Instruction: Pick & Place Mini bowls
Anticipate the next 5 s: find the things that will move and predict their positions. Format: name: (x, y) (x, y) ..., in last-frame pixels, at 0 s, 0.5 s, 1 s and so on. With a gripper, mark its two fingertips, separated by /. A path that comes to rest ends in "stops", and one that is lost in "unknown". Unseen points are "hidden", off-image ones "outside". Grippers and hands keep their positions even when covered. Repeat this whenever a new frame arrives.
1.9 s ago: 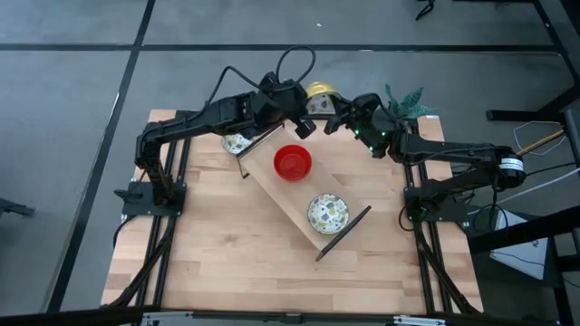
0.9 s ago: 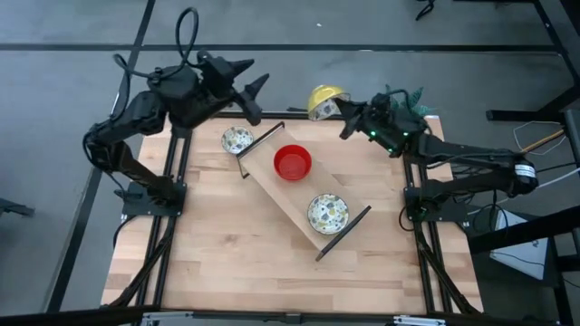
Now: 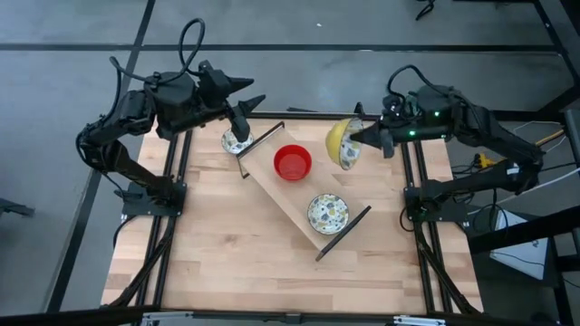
yellow bowl with patterned interior: (344, 143) (345, 169) (340, 193) (334, 212) stops
robot's left gripper: (255, 82)/(265, 97) (257, 124)/(259, 134) (234, 119)/(235, 120) stops
robot's right gripper: (351, 135)/(351, 134) (351, 160)/(352, 160) (347, 184)/(347, 184) (339, 205)/(340, 204) (340, 206)/(340, 205) (338, 205)/(338, 205) stops

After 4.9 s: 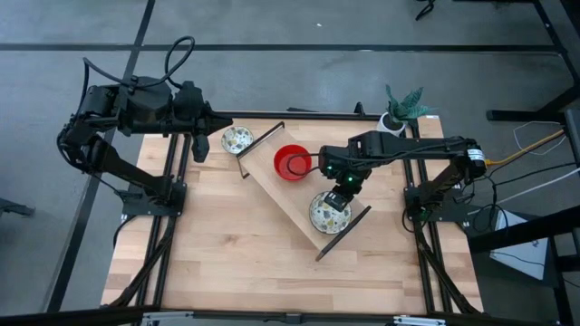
robot's left gripper: (232, 122)/(233, 123) (232, 122)/(233, 123) (232, 122)/(233, 123) (232, 121)/(233, 122) (232, 121)/(233, 122) (232, 118)/(232, 119) (230, 112)/(230, 113) (224, 99)/(224, 100) (231, 103)/(231, 103) (228, 106)/(228, 107) (224, 97)/(225, 99)
robot's right gripper: (338, 203)/(339, 201) (337, 203)/(339, 199) (334, 203)/(338, 196) (331, 197)/(335, 189) (324, 187)/(327, 179) (315, 179)/(318, 171) (314, 171)/(317, 164) (315, 162)/(315, 162) (311, 148)/(311, 147) (319, 142)/(319, 142) (327, 144)/(327, 144)

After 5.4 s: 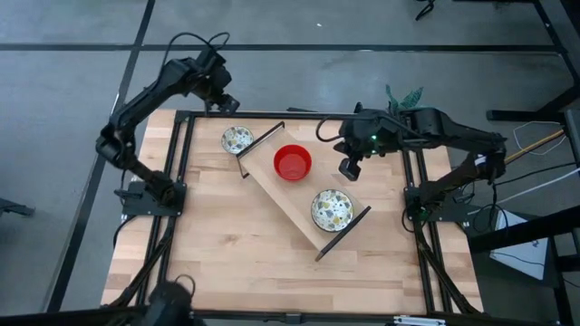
yellow bowl with patterned interior: (237, 140) (237, 140) (237, 140) (237, 140) (237, 140) (238, 141) (237, 140) (236, 128) (238, 108) (258, 91) (278, 82)
robot's left gripper: (224, 103)/(231, 108) (222, 114)/(230, 119) (221, 127)/(228, 132) (223, 134)/(230, 139) (224, 137)/(229, 140) (227, 138)/(228, 139) (227, 138)/(228, 138) (225, 121)/(225, 122) (224, 103)/(224, 103) (244, 85)/(244, 85) (259, 75)/(259, 75)
robot's right gripper: (334, 147)/(334, 147) (339, 148)/(339, 147) (339, 148)/(340, 148) (339, 147)/(340, 147) (339, 147)/(340, 147) (339, 148)/(340, 147) (339, 148)/(340, 147) (339, 148)/(340, 147) (334, 145)/(334, 144) (330, 135)/(330, 135) (326, 108)/(326, 108)

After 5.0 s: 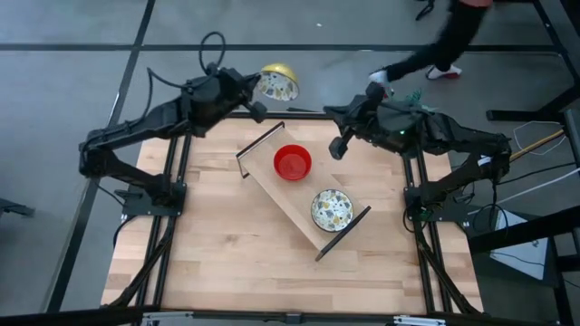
yellow bowl with patterned interior: (278, 82) (284, 77) (290, 72) (292, 69) (290, 69) (291, 67) (290, 70) (306, 66) (325, 74) (331, 106) (333, 147)
robot's left gripper: (259, 75)/(259, 75) (270, 66)/(270, 66) (273, 67)/(273, 67) (271, 67)/(271, 67) (269, 67)/(270, 67) (269, 67)/(269, 67) (273, 69)/(281, 75) (257, 70)/(273, 82) (225, 66)/(241, 80) (222, 69)/(238, 84) (224, 72)/(240, 86)
robot's right gripper: (326, 108)/(326, 108) (326, 95)/(329, 92) (310, 86)/(325, 75) (305, 75)/(317, 69) (311, 69)/(320, 65) (314, 65)/(315, 64) (314, 65)/(315, 64) (328, 59)/(329, 59) (358, 61)/(359, 60) (338, 101)/(338, 100) (332, 146)/(332, 145)

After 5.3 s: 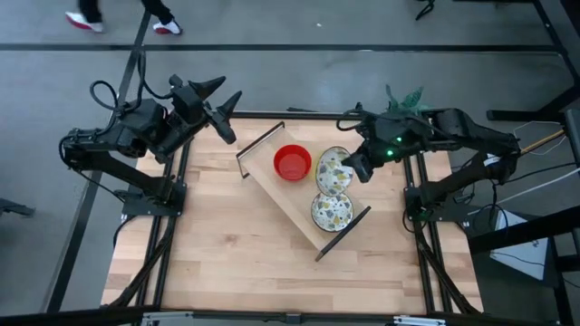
yellow bowl with patterned interior: (334, 171) (332, 188) (332, 204) stops
robot's right gripper: (341, 161)/(342, 161) (340, 179)/(340, 179) (341, 194)/(341, 194) (343, 201)/(344, 201) (340, 200)/(341, 200) (339, 201)/(342, 197) (339, 197)/(342, 192) (336, 190)/(339, 185) (332, 174)/(335, 169) (330, 173)/(330, 173) (308, 174)/(308, 174)

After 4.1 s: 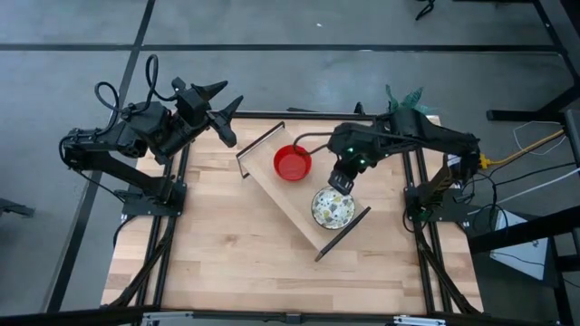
robot's left gripper: (229, 82)/(243, 96) (229, 82)/(243, 96) (229, 82)/(243, 96) (229, 82)/(243, 96) (229, 82)/(243, 96) (230, 82)/(243, 96) (230, 82)/(243, 96) (230, 82)/(243, 96) (230, 82)/(243, 96) (230, 83)/(244, 97) (245, 106)/(250, 115)
robot's right gripper: (332, 174)/(335, 169) (325, 172)/(325, 172) (303, 176)/(303, 176) (293, 168)/(293, 168) (305, 180)/(305, 180) (322, 186)/(322, 186) (327, 191)/(327, 191) (329, 187)/(329, 187) (330, 189)/(330, 189) (330, 188)/(330, 188) (327, 175)/(327, 175)

